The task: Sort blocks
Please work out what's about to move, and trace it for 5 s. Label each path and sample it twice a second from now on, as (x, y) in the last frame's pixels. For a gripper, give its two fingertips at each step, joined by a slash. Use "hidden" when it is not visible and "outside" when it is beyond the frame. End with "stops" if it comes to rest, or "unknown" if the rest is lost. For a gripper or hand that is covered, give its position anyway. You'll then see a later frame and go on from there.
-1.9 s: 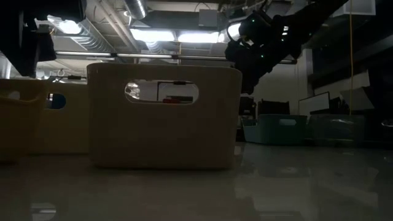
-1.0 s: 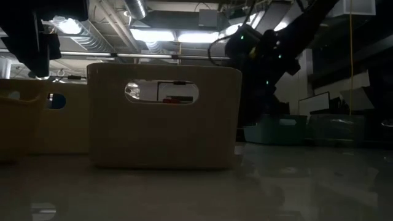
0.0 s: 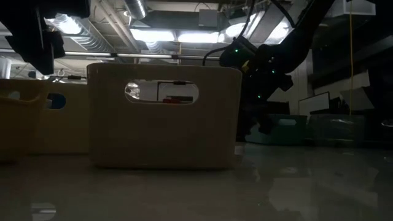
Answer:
robot's left gripper: (50, 73)/(38, 54) (58, 74)/(48, 56) (115, 54)/(110, 40) (148, 57)/(147, 51) (149, 60)/(149, 54) (168, 48)/(170, 40) (170, 66)/(172, 60) stops
robot's right gripper: (207, 141)/(201, 137) (203, 138)/(202, 138) (208, 112)/(207, 111) (256, 92)/(254, 92) (276, 106)/(275, 105) (289, 97)/(288, 99) (269, 19)/(259, 35) (266, 75)/(248, 81) (236, 105)/(226, 102) (214, 122)/(212, 117) (212, 134)/(211, 128)

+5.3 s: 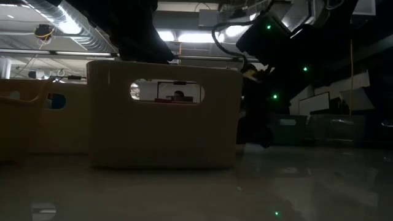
blue rectangular block: hidden hidden hidden hidden (186, 92) (129, 67) (89, 66) hidden hidden hidden hidden
robot's left gripper: (169, 66)/(172, 60) (169, 66)/(172, 60) (169, 66)/(172, 60) (167, 67)/(171, 60) (155, 58)/(156, 50) (149, 40)/(147, 30) (150, 37)/(147, 26) (145, 30)/(140, 18) (141, 12)/outside stops
robot's right gripper: (211, 143)/(213, 135) (209, 144)/(210, 139) (203, 143)/(203, 141) (197, 131)/(197, 130) (181, 93)/(182, 92) (144, 73)/(145, 74) (103, 71)/(106, 73) (102, 69)/(107, 73) (154, 67)/(154, 71) (160, 95)/(162, 96) (157, 84)/(159, 86)

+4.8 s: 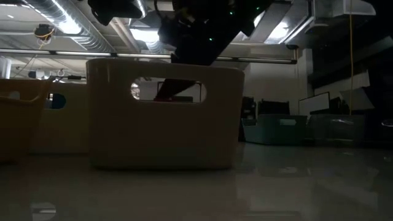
beige plastic bin with handle slots: (165, 114) (165, 114) (153, 117) (144, 121) (141, 121) stops
cream plastic bin: (54, 118) (54, 118) (51, 118) (44, 117) (41, 117) stops
robot's left gripper: (140, 14)/outside (140, 14)/outside (141, 14)/outside (141, 14)/outside (141, 14)/outside (141, 13)/outside (164, 12)/(163, 2) (182, 40)/(185, 36) (149, 35)/(150, 29) stops
robot's right gripper: (158, 94)/(160, 95) (161, 92)/(162, 95) (155, 107)/(156, 107) (156, 103)/(157, 103) (155, 102)/(156, 103) (159, 85)/(163, 87) (247, 42)/(247, 49) (329, 41)/(331, 45) outside outside outside

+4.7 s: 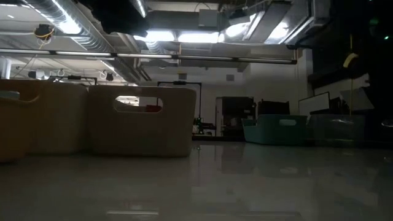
blue rectangular block: hidden hidden hidden hidden hidden hidden hidden hidden hidden (391, 158) (332, 150)
red rectangular block: hidden hidden hidden hidden hidden hidden hidden hidden hidden (386, 160) (360, 152)
robot's left gripper: (147, 35)/(149, 29) (145, 38)/(146, 32) (144, 40)/(145, 34) stops
robot's right gripper: outside outside outside outside outside outside outside outside outside outside (331, 144)/(330, 144)

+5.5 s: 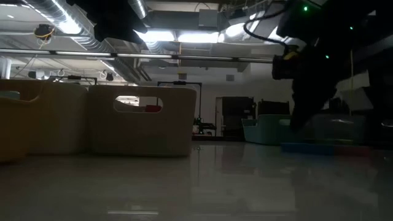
blue rectangular block: (308, 149) (308, 149) (286, 133) (228, 76) (196, 39) (195, 39) (196, 41) (197, 45) (182, 47) (89, 64) hidden
robot's left gripper: (143, 41)/(146, 33) (143, 42)/(146, 33) (142, 43)/(146, 33) (142, 49)/(150, 35) (168, 42)/(176, 24) (175, 40)/(184, 22) (186, 41)/(194, 23) (192, 44)/(195, 38) (185, 44)/(187, 41) (94, 52)/(95, 48) (62, 80)/(63, 73)
robot's right gripper: (292, 127)/(293, 129) (296, 148)/(297, 148) (284, 145)/(285, 145) (211, 65)/(212, 70) (184, 21)/(186, 27) (186, 28)/(189, 32) (187, 30)/(189, 33) (187, 31)/(190, 35) (191, 15)/(194, 27) (278, 70)/(278, 77) (329, 120)/(330, 119)

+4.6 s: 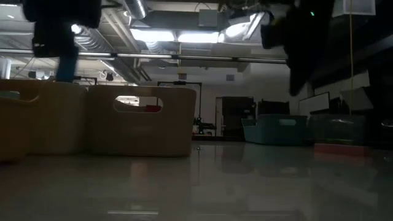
robot's left gripper: (76, 61)/(77, 56) (61, 83)/(63, 76) (59, 85)/(63, 77) (60, 85)/(63, 77) (72, 68)/(73, 57) (93, 24)/(91, 13) (86, 34)/(84, 28) (84, 40)/(83, 34) (84, 40)/(83, 33) (84, 39)/(83, 33) (81, 36)/(78, 28)
robot's right gripper: (293, 85)/(294, 90) (336, 127)/(338, 125) (344, 144)/(346, 141) (334, 136)/(338, 136) (341, 154)/(347, 154) (339, 147)/(343, 148) (312, 67)/(314, 76) outside outside outside outside

